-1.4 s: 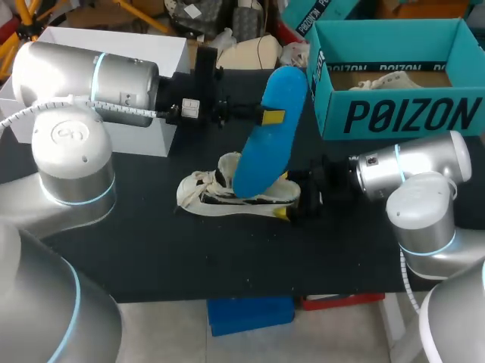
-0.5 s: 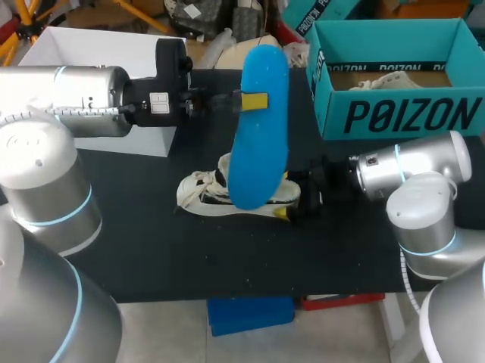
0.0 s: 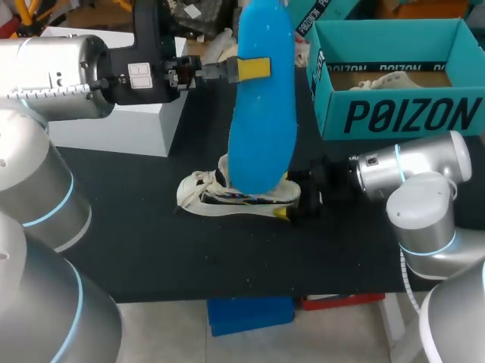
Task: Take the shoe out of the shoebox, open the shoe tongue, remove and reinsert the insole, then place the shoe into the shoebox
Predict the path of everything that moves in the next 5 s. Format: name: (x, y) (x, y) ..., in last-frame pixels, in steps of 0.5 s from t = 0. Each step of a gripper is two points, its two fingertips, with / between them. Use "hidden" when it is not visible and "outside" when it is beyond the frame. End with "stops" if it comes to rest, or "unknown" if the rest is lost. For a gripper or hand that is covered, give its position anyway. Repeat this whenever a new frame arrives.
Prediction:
robot's right gripper: (272, 214)/(274, 188) (276, 212)/(279, 186) (299, 214)/(305, 185) (302, 210)/(309, 179) (295, 207)/(296, 174) (288, 205)/(287, 174) (285, 205)/(285, 174) (280, 203)/(282, 173) (282, 201)/(284, 171) (293, 204)/(296, 174) (295, 200)/(297, 171)

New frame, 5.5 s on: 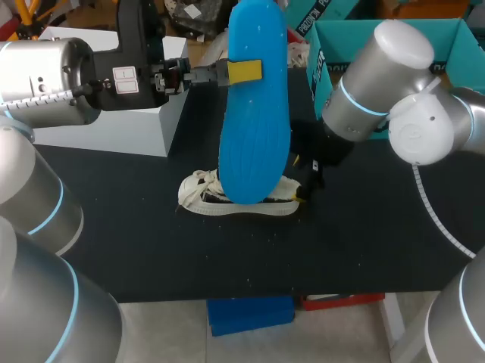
cream canvas sneaker: (239, 189) (239, 189) (239, 189) (239, 189) (239, 189) (239, 189) (239, 189) (239, 189) (239, 188) (239, 188) (241, 162)
robot's right gripper: (293, 199)/(296, 171) (296, 200)/(299, 171) (297, 199)/(301, 172) (301, 201)/(305, 173) (296, 196)/(301, 167) (280, 192)/(284, 161) (262, 187)/(265, 157) (250, 188)/(253, 159) (246, 183)/(248, 172) (246, 178)/(246, 177) (251, 151)/(251, 151)

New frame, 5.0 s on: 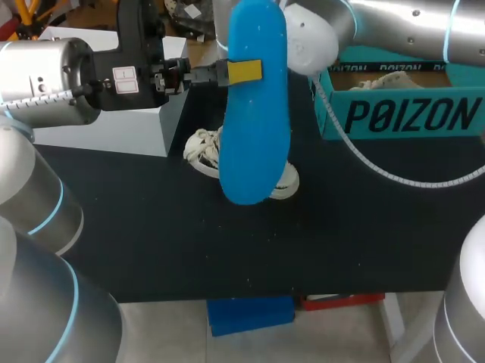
cream canvas sneaker: (241, 162) (244, 148) (248, 150) (250, 164) (249, 172) stops
blue and white insole: (255, 102) (255, 102) (255, 102) (255, 102) (255, 102) (255, 102) (255, 102) (255, 102) (256, 102) (257, 102) (282, 129)
robot's left gripper: (260, 68)/(260, 68) (260, 68)/(260, 68) (260, 68)/(260, 68) (260, 68)/(260, 68) (260, 68)/(260, 68) (260, 68)/(260, 68) (260, 68)/(260, 68) (260, 68)/(260, 68) (260, 68)/(260, 68) (263, 69)/(262, 69) (289, 120)/(288, 123)
robot's right gripper: (251, 151)/(251, 151) (256, 140)/(256, 139) (259, 149)/(259, 149) (260, 160)/(261, 160) (260, 167)/(261, 167) (245, 150)/(271, 156) (252, 135)/(283, 149) (265, 124)/(289, 145) (274, 114)/(285, 139) (281, 114)/(281, 141) (282, 116)/(282, 143)

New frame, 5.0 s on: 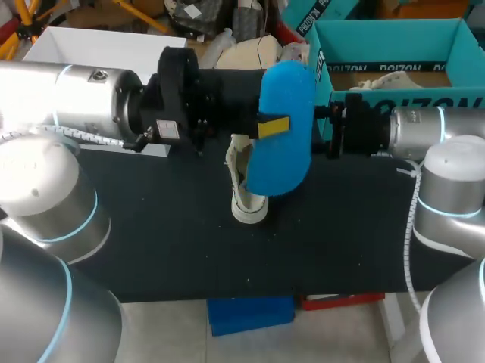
blue and white insole: (282, 129) (284, 135) (288, 161) (258, 205) (251, 227) (243, 245) (224, 232) (231, 189) (239, 160) (245, 149) (244, 149)
robot's left gripper: (289, 120)/(288, 123) (290, 133)/(290, 137) (294, 163)/(294, 167) (258, 219)/(257, 222) (252, 236)/(251, 239) (246, 275)/(246, 277) (225, 261)/(225, 262) (233, 213)/(233, 214) (245, 176)/(245, 178) (247, 171)/(247, 173) (247, 171)/(247, 173)
robot's right gripper: (282, 116)/(282, 143) (282, 116)/(282, 142) (282, 115)/(282, 142) (282, 115)/(283, 142) (282, 115)/(282, 142) (282, 116)/(282, 142) (282, 116)/(282, 142) (282, 116)/(282, 142) (282, 116)/(282, 142) (279, 118)/(279, 144) (261, 129)/(262, 147)

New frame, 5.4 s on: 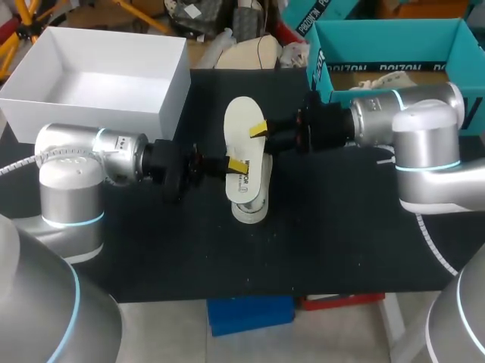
robot's left gripper: (247, 171)/(247, 172) (247, 171)/(247, 172) (247, 171)/(247, 172) (247, 168)/(246, 173) (220, 151)/(207, 169) (225, 138)/(199, 146) (217, 154)/(181, 145) (224, 158)/(184, 138) (237, 161)/(192, 146) (256, 160)/(210, 161) (257, 154)/(212, 156)

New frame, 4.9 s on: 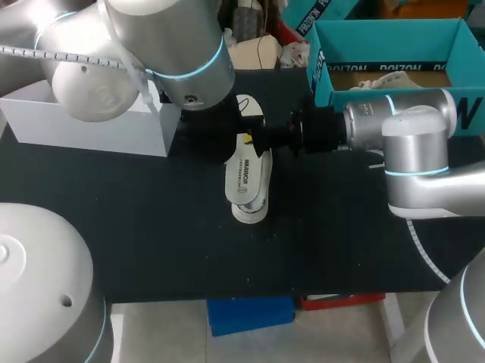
robot's left gripper: (258, 154)/(213, 156) (259, 135)/(215, 136) (256, 103)/(215, 106) (256, 88)/(215, 90) (253, 107)/(210, 108) (239, 153)/(193, 154) (239, 157)/(194, 159) (221, 147)/(179, 156) (218, 145)/(180, 157) (213, 134)/(180, 154) (202, 131)/(182, 158)

